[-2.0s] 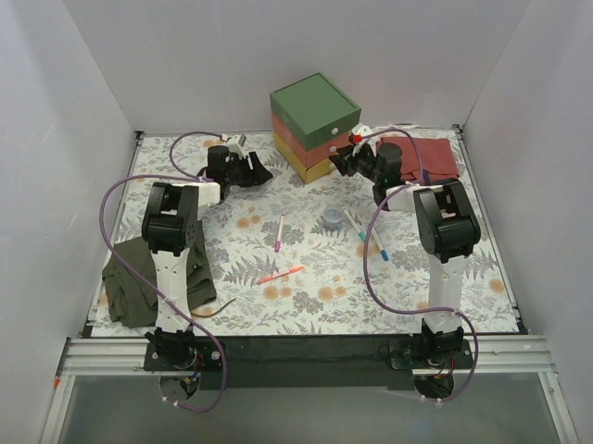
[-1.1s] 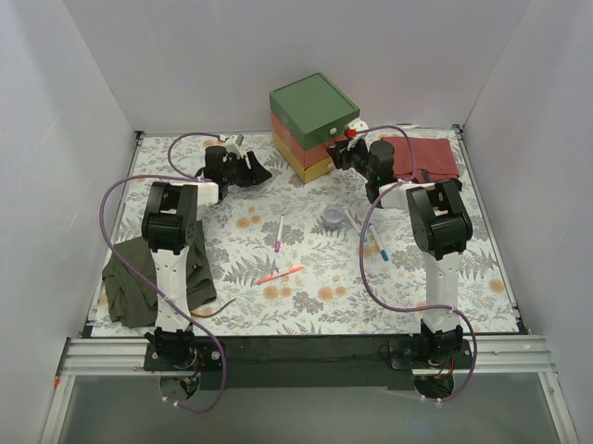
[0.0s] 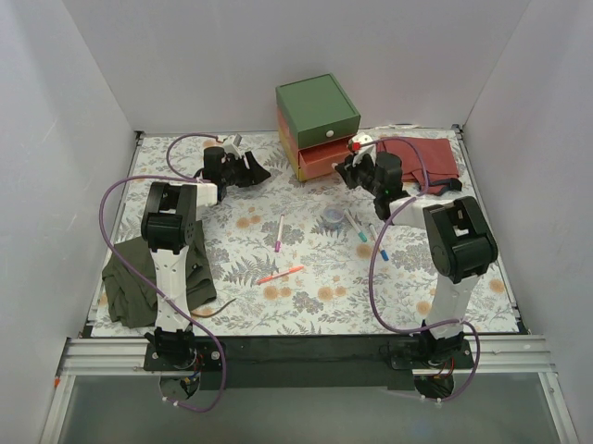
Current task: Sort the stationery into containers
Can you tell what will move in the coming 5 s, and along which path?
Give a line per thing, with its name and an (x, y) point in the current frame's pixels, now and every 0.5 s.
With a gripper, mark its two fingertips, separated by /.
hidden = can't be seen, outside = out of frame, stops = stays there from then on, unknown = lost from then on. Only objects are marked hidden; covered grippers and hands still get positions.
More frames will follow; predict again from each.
orange-red drawer: (323, 147) (329, 158) (331, 163) (332, 164) stops
white marker with magenta cap: (279, 233) (279, 233) (279, 233) (279, 233) (279, 233) (279, 233) (275, 231) (283, 208) (319, 155) (329, 148) hidden
robot's left gripper: (259, 176)/(270, 174) (261, 177)/(271, 175) (261, 178)/(274, 176) (248, 178)/(264, 175) (266, 212)/(282, 214) (272, 219)/(283, 221) (287, 222)/(289, 224) (290, 183)/(293, 185) (328, 146)/(330, 149) (339, 138)/(341, 141) (336, 134)/(348, 149)
robot's right gripper: (338, 165)/(339, 165) (343, 177)/(344, 177) (339, 186)/(351, 178) (349, 198)/(361, 188) (357, 223)/(367, 214) (360, 223)/(370, 213) (369, 215)/(380, 206) (378, 210)/(390, 202) (384, 207)/(397, 199) (386, 207)/(399, 199) (386, 214)/(398, 207)

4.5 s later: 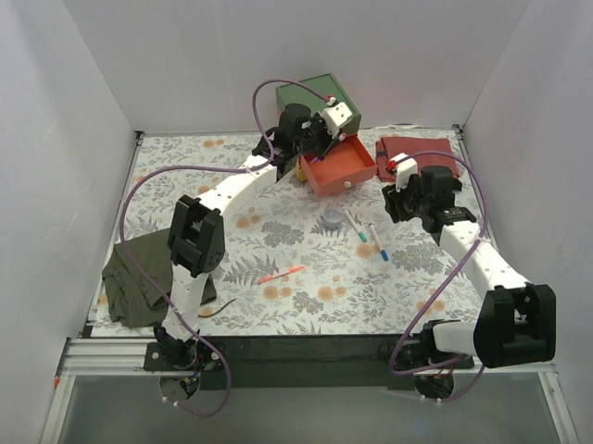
white marker with blue cap: (379, 242) (379, 242) (379, 242) (379, 242) (381, 242) (382, 219) (371, 171) (355, 148) hidden hidden (336, 179)
robot's left gripper: (338, 139)/(340, 141) (339, 133)/(350, 147) (223, 120)/(256, 121) (200, 176)/(230, 170) (198, 179)/(227, 173) (202, 179)/(231, 173) (210, 179)/(239, 173) stops
robot's right gripper: (386, 207)/(399, 199) (386, 213)/(398, 205) (383, 235)/(394, 230) (378, 242)/(389, 237) (379, 238)/(382, 236) (383, 228)/(383, 228) (370, 163)/(370, 163) (347, 146)/(347, 146) (334, 161)/(334, 161) (335, 164)/(336, 156) (346, 161)/(351, 154)

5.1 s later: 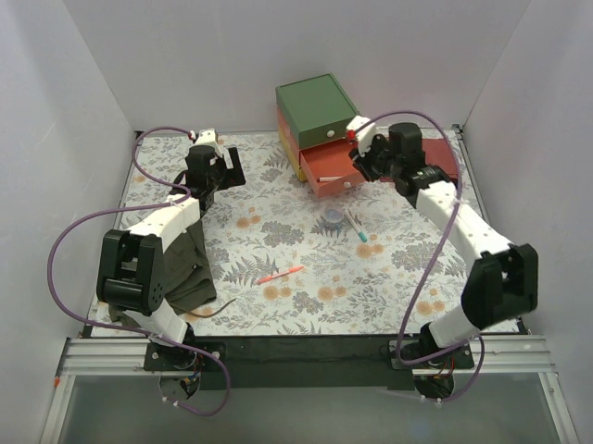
white marker with teal cap: (356, 226) (356, 226) (356, 226) (356, 226) (356, 226) (355, 212) (353, 187) (351, 162) (343, 151) (346, 159) (342, 162)
robot's right gripper: (352, 164)/(358, 158) (355, 222)/(360, 219) (355, 227)/(361, 225) (353, 228)/(361, 225) (356, 230)/(362, 228) (370, 233)/(370, 233) (382, 214)/(382, 214) (363, 164)/(363, 164) (352, 148)/(352, 148) (351, 156)/(350, 150) (355, 152)/(356, 143)

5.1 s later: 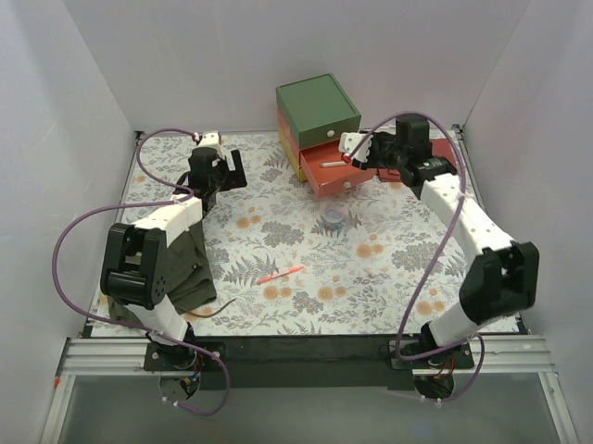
orange-red drawer: (335, 164) (335, 164) (335, 164) (335, 163) (332, 158) (323, 146) stops
white marker with teal cap: (341, 163) (341, 163) (341, 163) (341, 162) (339, 160) (333, 149) stops
robot's left gripper: (214, 177)/(242, 173) (239, 197)/(258, 215) (262, 234)/(271, 254) (269, 250)/(278, 269) stops
robot's right gripper: (360, 152)/(363, 139) (369, 203)/(377, 191) (387, 213)/(400, 210) (382, 216)/(388, 214) (370, 175)/(370, 175) (340, 162)/(340, 161) (333, 161)/(338, 159) (321, 161)/(326, 157) (319, 144)/(321, 142) (316, 146)/(318, 144) (320, 151)/(322, 149)

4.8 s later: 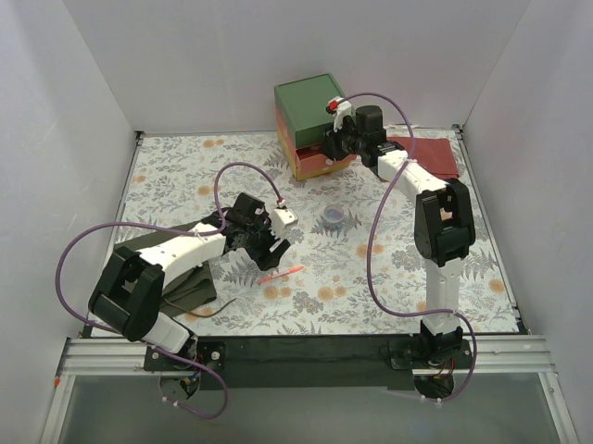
orange-red drawer: (321, 144) (324, 149) (327, 156) stops
white marker with teal cap: (330, 148) (332, 152) (335, 159) stops
robot's left gripper: (266, 247)/(278, 264) (266, 247)/(278, 265) (267, 247)/(279, 264) (267, 250)/(277, 271) (272, 266)/(277, 279) (285, 273)/(287, 280) (287, 274)/(288, 281) stops
robot's right gripper: (319, 149)/(321, 148) (324, 156)/(326, 154) (329, 166)/(332, 164) (329, 155)/(338, 146) (349, 175)/(360, 166) (364, 177)/(376, 169) (371, 192)/(382, 183) (372, 238)/(380, 228) (372, 268)/(379, 260) (365, 277)/(371, 267) (369, 277)/(376, 266)

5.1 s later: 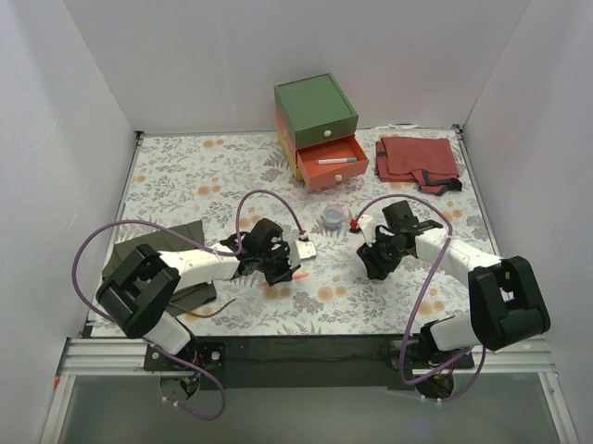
orange pen: (284, 278) (284, 278) (285, 278) (285, 278) (284, 274) (281, 268) (279, 262) (283, 265) stops
robot's left gripper: (289, 276)/(290, 279) (290, 276)/(290, 279) (289, 275)/(290, 278) (290, 275)/(291, 277) (276, 264)/(277, 266) (283, 251)/(283, 252) (286, 259)/(286, 259) (291, 261)/(290, 261) stops
robot's right gripper: (369, 277)/(376, 266) (366, 275)/(373, 264) (368, 275)/(374, 264) (370, 271)/(371, 270) (379, 266)/(379, 266) (370, 239)/(370, 239) (348, 247)/(348, 247) (328, 240)/(328, 240) (322, 237)/(322, 237) (317, 242)/(317, 242) (314, 243)/(314, 243)

